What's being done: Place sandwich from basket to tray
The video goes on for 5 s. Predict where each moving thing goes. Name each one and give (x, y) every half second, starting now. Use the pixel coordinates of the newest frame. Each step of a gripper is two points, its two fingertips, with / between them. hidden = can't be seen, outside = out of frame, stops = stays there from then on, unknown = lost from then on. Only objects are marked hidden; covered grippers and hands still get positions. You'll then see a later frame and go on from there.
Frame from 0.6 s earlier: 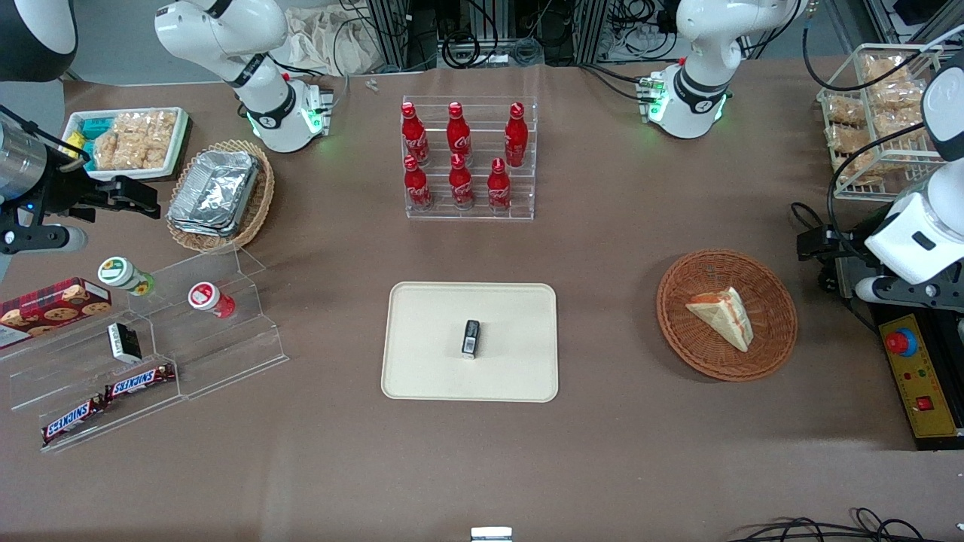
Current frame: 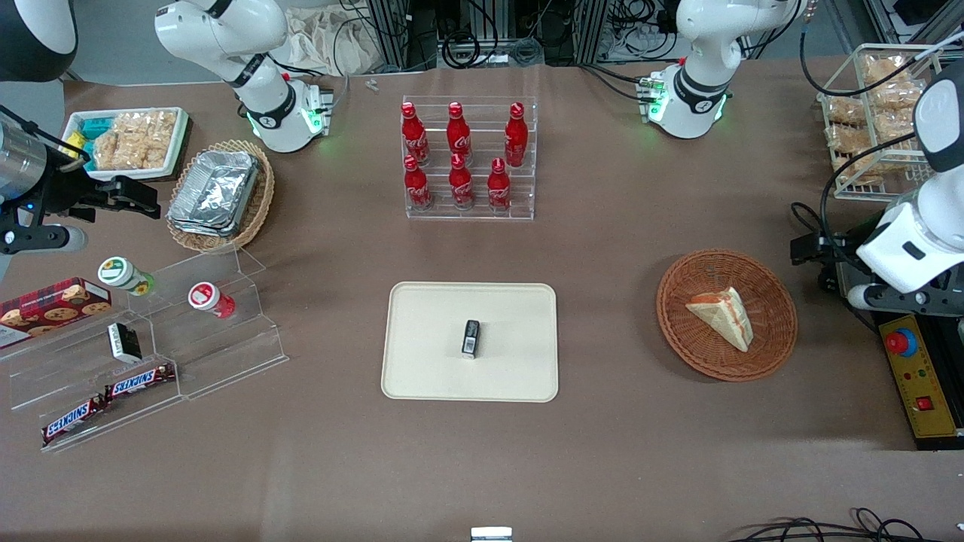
triangular sandwich: (725, 316) (725, 316) (725, 316) (725, 316) (725, 316) (725, 316) (726, 318) (743, 319) (724, 318) (625, 333) (552, 346)
gripper: (792, 269)/(851, 273) (768, 317)/(812, 297) (743, 324)/(777, 296) (729, 320)/(760, 293) (717, 323)/(747, 297) (705, 327)/(730, 301) (713, 322)/(723, 312) (747, 320)/(753, 313) (715, 311)/(723, 304) (610, 322)/(617, 319) (538, 333)/(545, 333)

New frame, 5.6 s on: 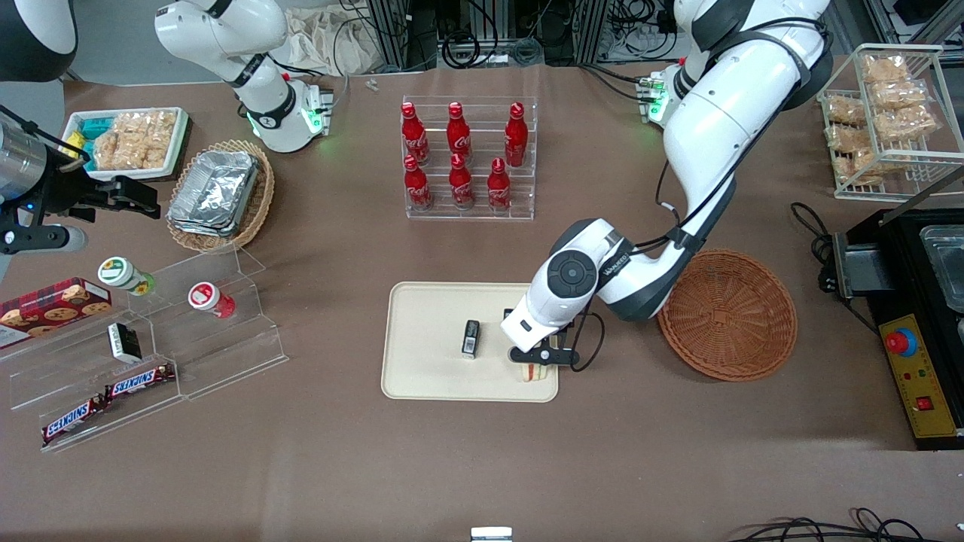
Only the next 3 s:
gripper: (522, 333)/(537, 334) (512, 342)/(554, 343) (590, 328)/(641, 326) (709, 285)/(768, 288) (750, 259)/(810, 260) (760, 267)/(819, 267) (759, 267)/(819, 267)

